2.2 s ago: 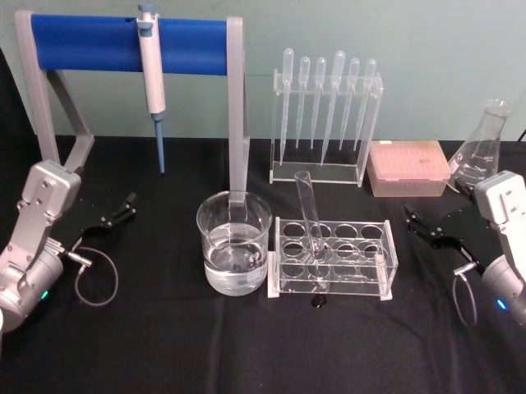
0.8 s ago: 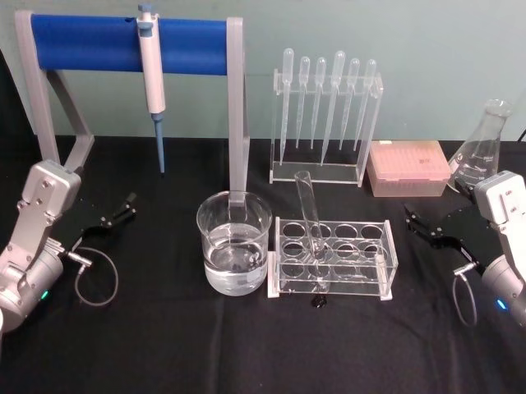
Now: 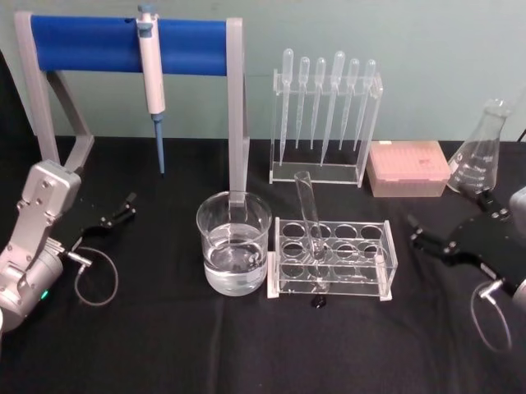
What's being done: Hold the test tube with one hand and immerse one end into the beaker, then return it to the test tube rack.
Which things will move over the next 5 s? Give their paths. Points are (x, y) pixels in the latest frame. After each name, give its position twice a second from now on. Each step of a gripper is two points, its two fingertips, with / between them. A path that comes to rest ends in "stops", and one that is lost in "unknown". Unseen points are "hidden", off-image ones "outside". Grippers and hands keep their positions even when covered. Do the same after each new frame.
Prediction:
clear glass test tube: (312, 232) (312, 232) (312, 232) (312, 232) (315, 228) (326, 195) (338, 162) stops
robot's right gripper: (411, 224)/(458, 191) (338, 237)/(374, 193) (291, 226)/(325, 187) (282, 223)/(308, 194) (294, 212)/(305, 201) (310, 178)/(320, 170) (324, 140)/(335, 132) stops

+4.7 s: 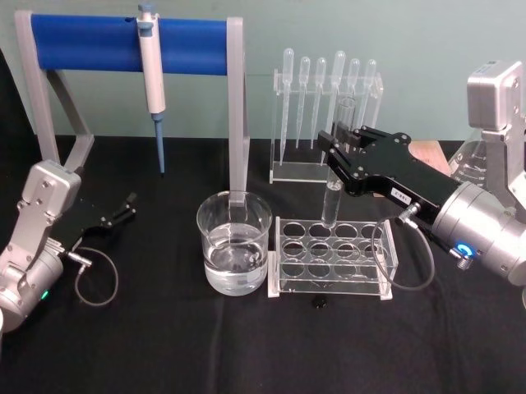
clear glass test tube: (338, 163) (338, 163) (338, 163) (338, 163) (338, 163) (336, 162) (318, 159) (262, 163) (238, 189) (237, 208) (237, 210)
robot's right gripper: (323, 142)/(333, 135) (323, 142)/(333, 135) (323, 142)/(333, 135) (323, 142)/(334, 135) (323, 142)/(334, 135) (323, 142)/(334, 135) (299, 129)/(310, 121) (229, 129)/(239, 120) (222, 173)/(231, 165) (221, 193)/(230, 185) (221, 192)/(230, 184)

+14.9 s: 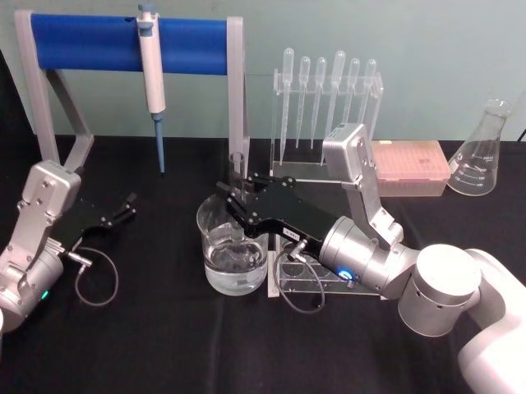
clear glass test tube: (237, 209) (237, 209) (236, 202) (240, 174) (271, 183) (301, 192) (325, 202) (320, 213) (315, 224) (311, 233) (311, 233)
robot's right gripper: (222, 192)/(231, 183) (222, 192)/(231, 183) (222, 192)/(231, 183) (220, 137)/(230, 128) (301, 112)/(312, 103) (314, 165)/(324, 158) (309, 184)/(319, 177) (298, 206)/(307, 197) (291, 218)/(308, 202) (365, 231)/(404, 201) (425, 196)/(476, 180)

